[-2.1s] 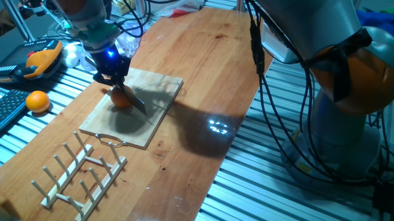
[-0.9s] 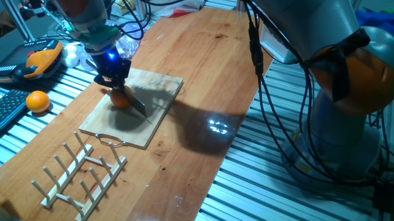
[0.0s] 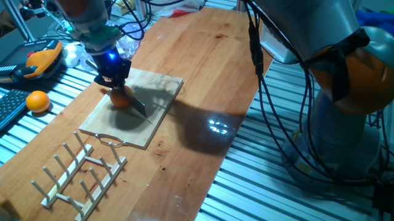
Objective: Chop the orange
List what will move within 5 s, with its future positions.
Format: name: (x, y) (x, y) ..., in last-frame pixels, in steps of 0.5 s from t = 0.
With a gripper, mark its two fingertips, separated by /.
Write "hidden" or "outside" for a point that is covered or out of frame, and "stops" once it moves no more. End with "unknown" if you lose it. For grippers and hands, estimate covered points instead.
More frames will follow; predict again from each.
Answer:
gripper: (120, 92)/(121, 92) (120, 92)/(121, 92) (120, 92)/(120, 92) (119, 92)/(121, 91) (118, 92)/(120, 91) (117, 90)/(119, 89) (114, 86)/(117, 85) (113, 84)/(115, 82) stops

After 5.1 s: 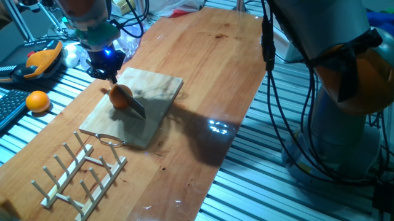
steel cleaver: (124, 96) (124, 96) (124, 97) (124, 98) (125, 98) (126, 99) (126, 100) (125, 99) (124, 99) (123, 96) (116, 93)
gripper: (112, 81)/(113, 81) (112, 83)/(113, 82) (112, 84)/(113, 84) (112, 85)/(112, 85) (112, 86)/(113, 86) (113, 87)/(113, 87) (113, 88)/(114, 88) (114, 89)/(114, 88) (112, 86)/(113, 86) (111, 84)/(112, 84) (104, 80)/(104, 80)

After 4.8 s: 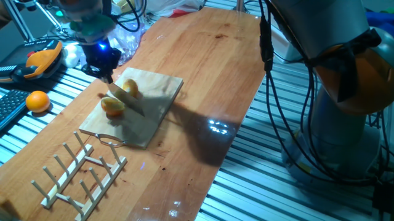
steel cleaver: (120, 94) (110, 92) (111, 90) (112, 89) (113, 88) (114, 87) (111, 87) (100, 92) (97, 96) (94, 100) (91, 104)
gripper: (108, 81)/(109, 81) (99, 79)/(99, 79) (98, 76)/(99, 76) (98, 76)/(99, 75) (98, 75)/(99, 75) (98, 76)/(99, 75) (97, 75)/(97, 75) (84, 78)/(84, 78) (77, 90)/(77, 89) (77, 89)/(77, 89) (73, 90)/(74, 90)

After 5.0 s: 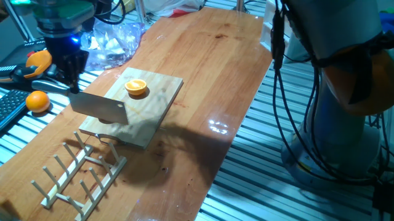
steel cleaver: (91, 104) (74, 112) (73, 131) (80, 140) (85, 144) (90, 147) (90, 148) (89, 148) (81, 155) stops
gripper: (73, 90)/(74, 90) (55, 98)/(56, 97) (55, 116)/(55, 116) (62, 127)/(62, 127) (70, 132)/(70, 132) (73, 136)/(74, 136) (73, 137)/(73, 136) (72, 137)/(73, 136) (71, 138)/(73, 135) (65, 131)/(68, 129) (65, 117)/(65, 117)

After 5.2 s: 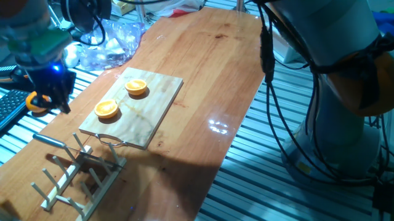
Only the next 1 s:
gripper: (65, 110)/(65, 110) (57, 99)/(57, 99) (55, 99)/(55, 99)

